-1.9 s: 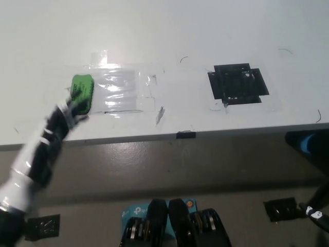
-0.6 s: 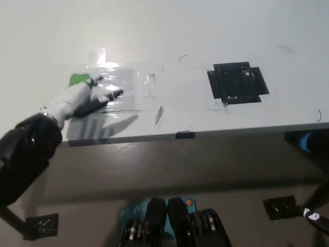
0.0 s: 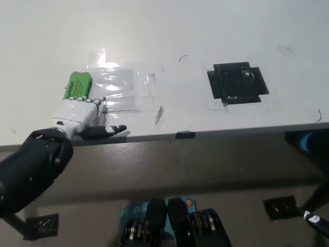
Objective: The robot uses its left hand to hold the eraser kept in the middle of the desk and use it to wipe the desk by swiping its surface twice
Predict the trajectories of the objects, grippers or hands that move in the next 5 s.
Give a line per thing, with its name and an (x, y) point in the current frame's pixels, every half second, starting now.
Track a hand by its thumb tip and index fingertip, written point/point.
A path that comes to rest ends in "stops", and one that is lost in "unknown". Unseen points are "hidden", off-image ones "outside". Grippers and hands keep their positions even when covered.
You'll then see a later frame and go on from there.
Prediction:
green eraser: (77, 92) (77, 92) (77, 92) (81, 92) (78, 91) (78, 92) (78, 92) (78, 92) (80, 92) (97, 90) (119, 87)
left robot hand: (126, 128)/(105, 98) (120, 110)/(102, 70) (118, 66)/(101, 10) (113, 107)/(90, 69) (131, 110)/(108, 79) (125, 112)/(102, 82) (124, 116)/(101, 86) (125, 120)/(102, 90) (124, 104)/(99, 83) (143, 108)/(117, 84) (168, 116)/(143, 87)
right robot hand: (298, 208)/(328, 192) (297, 211)/(328, 196) (300, 215)/(328, 200) (301, 215)/(328, 199) (300, 212)/(328, 196) (298, 211)/(328, 195) (298, 210)/(328, 195) (298, 210)/(328, 195) (299, 207)/(328, 191) (298, 203)/(328, 186) (296, 198)/(328, 180)

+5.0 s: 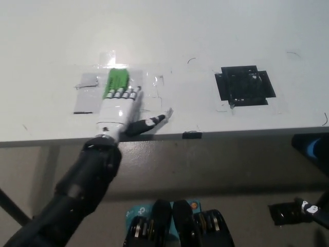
green eraser: (116, 87) (179, 93) (220, 99) (222, 99) (185, 92) (144, 88) (105, 90) (73, 94) (58, 98) (59, 108) hidden
left robot hand: (165, 116)/(140, 87) (229, 131)/(204, 97) (270, 146)/(246, 107) (270, 147)/(248, 107) (233, 128)/(209, 95) (192, 111)/(166, 84) (153, 108)/(126, 84) (122, 109)/(93, 85) (108, 111)/(79, 86) (106, 116)/(77, 88) (113, 103)/(83, 63)
right robot hand: (297, 198)/(328, 181) (291, 191)/(328, 171) (292, 187)/(328, 166) (297, 187)/(328, 167) (303, 189)/(328, 170) (310, 190)/(328, 174) (315, 191)/(328, 177) (319, 194)/(328, 180) (321, 197)/(328, 184) (324, 201)/(328, 188) (323, 202)/(328, 189)

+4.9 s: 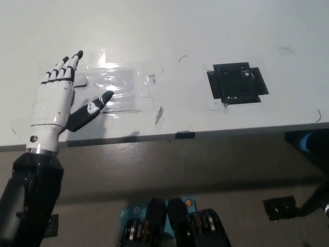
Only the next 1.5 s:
left robot hand: (113, 92)/(81, 51) (119, 174)/(96, 138) (95, 191)/(86, 180) (80, 186)/(82, 187)

